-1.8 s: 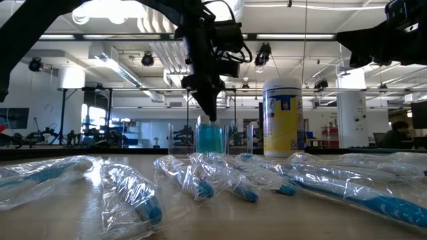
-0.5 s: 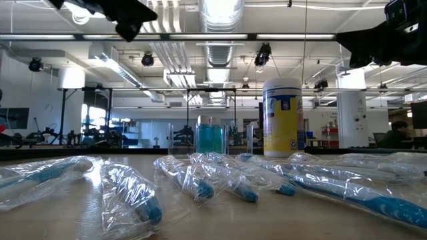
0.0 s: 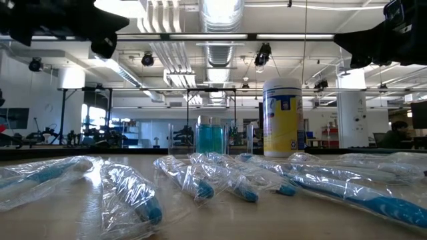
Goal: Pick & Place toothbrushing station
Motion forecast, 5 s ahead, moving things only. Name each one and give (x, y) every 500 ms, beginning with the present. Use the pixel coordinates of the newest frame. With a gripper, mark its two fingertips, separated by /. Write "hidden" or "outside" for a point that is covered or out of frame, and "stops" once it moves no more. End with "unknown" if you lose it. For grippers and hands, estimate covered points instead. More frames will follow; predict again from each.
robot's left gripper: (122, 16)/(122, 16) (106, 35)/(106, 35) (105, 56)/(104, 56) (108, 56)/(108, 56) (108, 60)/(107, 60) (107, 68)/(106, 67) stops
robot's right gripper: (334, 39)/(333, 39) (333, 40)/(333, 40) (333, 40)/(333, 40) (321, 38)/(321, 38) (355, 47)/(355, 47) outside/(416, 3) outside outside outside outside outside

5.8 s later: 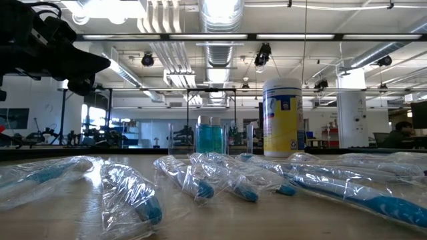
small blue mouthwash bottle: hidden hidden hidden hidden hidden hidden (415, 55) hidden (180, 2) hidden hidden
robot's left gripper: (106, 71)/(105, 69) (106, 71)/(105, 69) (105, 71)/(104, 69) (105, 70)/(104, 69) (105, 70)/(103, 69) (105, 70)/(104, 69) (95, 48)/(93, 46) (97, 7)/(91, 3) (133, 4)/outside outside outside

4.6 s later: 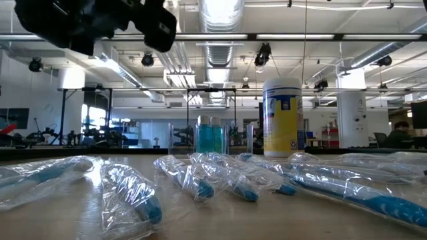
small blue mouthwash bottle: hidden hidden hidden hidden (178, 3) (183, 5) (191, 8) (199, 10) (202, 10) (201, 7) (199, 5)
robot's left gripper: outside outside outside outside outside (205, 24)/(202, 20) (207, 32)/(205, 29) (207, 36)/(205, 33) (207, 36)/(205, 33) (206, 38)/(205, 35) (196, 32)/(190, 24)
robot's right gripper: outside outside outside outside outside outside outside outside/(219, 2) outside outside outside

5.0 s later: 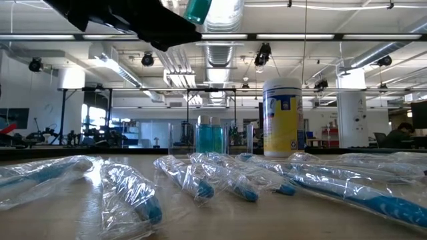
small blue mouthwash bottle: (199, 5) (213, 25) (224, 51) (221, 83) (217, 115) (216, 129) (217, 135) stops
robot's left gripper: (196, 32)/(190, 24) (129, 10)/(123, 5) (100, 21)/(97, 20) (97, 25)/(96, 24) (98, 25)/(96, 24) (97, 26)/(96, 25) (97, 30)/(96, 29) (97, 35)/(95, 33) (110, 74)/(110, 74) (116, 114)/(116, 114) (124, 111)/(124, 110)
robot's right gripper: outside outside (227, 36)/(226, 39) (219, 73)/(218, 74) (218, 98)/(216, 99) (217, 113)/(216, 114) (216, 123)/(215, 124) (219, 115)/(218, 117) (227, 88)/(226, 90) (243, 90)/(243, 90) (260, 113)/(260, 113)

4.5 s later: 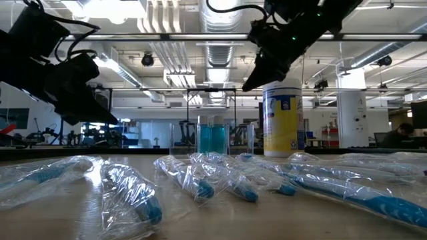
robot's left gripper: (116, 114)/(116, 114) (124, 111)/(124, 110) (141, 118)/(141, 118) (161, 131)/(161, 131) (166, 132)/(166, 132) (165, 135)/(165, 135) (165, 138)/(165, 138) (151, 114)/(152, 114) (119, 61)/(119, 61) (89, 33)/(89, 33) (90, 37)/(89, 36)
robot's right gripper: (243, 90)/(243, 90) (260, 113)/(260, 113) (266, 121)/(266, 121) (271, 125)/(271, 126) (255, 148)/(255, 148) (245, 148)/(245, 148) (245, 149)/(245, 149) (263, 120)/(263, 120) (284, 70)/(284, 70) (307, 45)/(307, 45) (374, 94)/(374, 94)

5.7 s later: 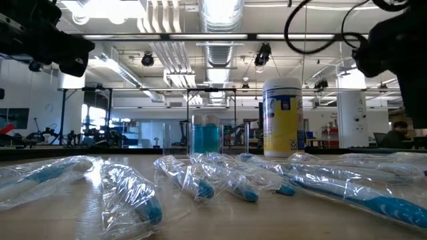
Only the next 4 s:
wrapped pink and white toothbrush: (400, 158) (400, 152) (399, 145) (350, 99) (269, 46) (251, 73) (233, 101) (228, 110) (226, 115)
robot's right gripper: (418, 118)/outside outside outside (339, 89)/(339, 90) outside (235, 51)/(235, 51) (228, 81)/(228, 81) (223, 95)/(223, 95) (223, 98)/(224, 98)

